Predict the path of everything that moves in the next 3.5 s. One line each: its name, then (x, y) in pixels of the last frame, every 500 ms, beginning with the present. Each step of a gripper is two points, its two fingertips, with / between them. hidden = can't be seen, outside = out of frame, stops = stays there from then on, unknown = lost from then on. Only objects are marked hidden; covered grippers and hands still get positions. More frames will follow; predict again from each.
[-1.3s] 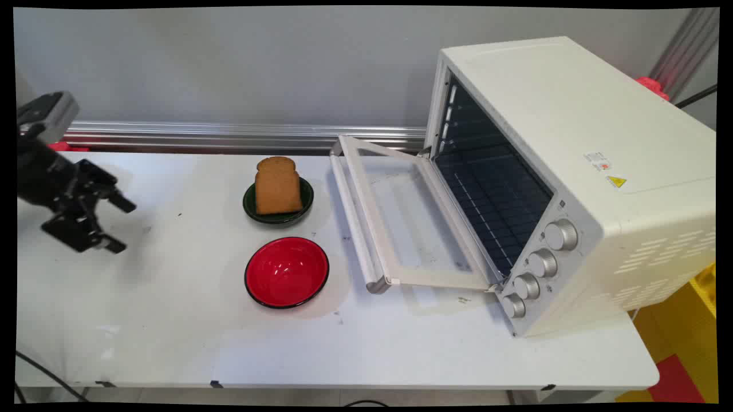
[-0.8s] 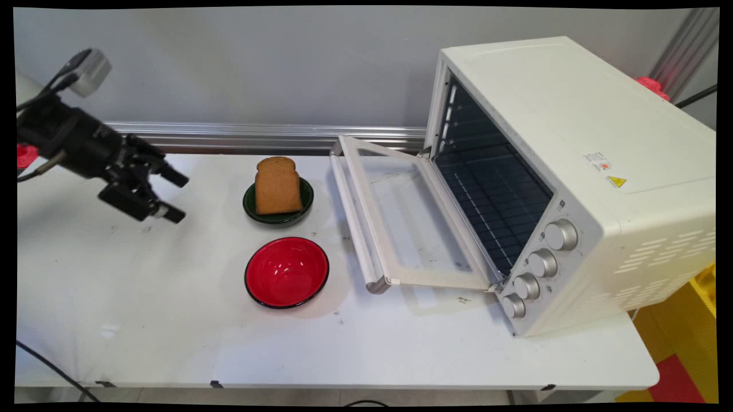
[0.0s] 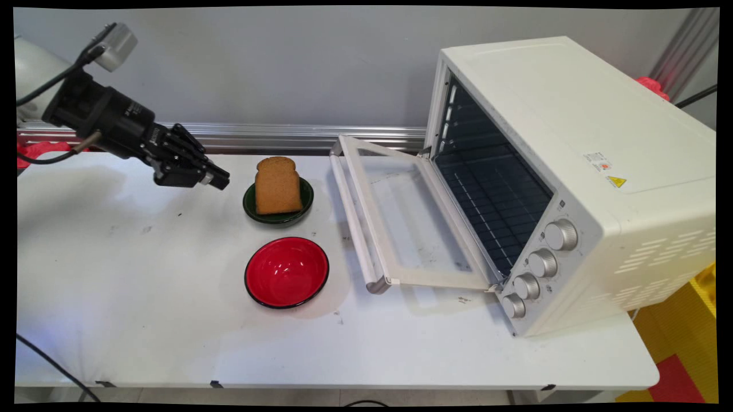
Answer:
black robot gripper: (228, 177)/(225, 187) (261, 189)/(257, 197) (293, 201)/(290, 208) (313, 209)/(310, 216) (331, 216)/(328, 223) (347, 222)/(344, 228) (355, 219)/(352, 226) (364, 207)/(361, 214)

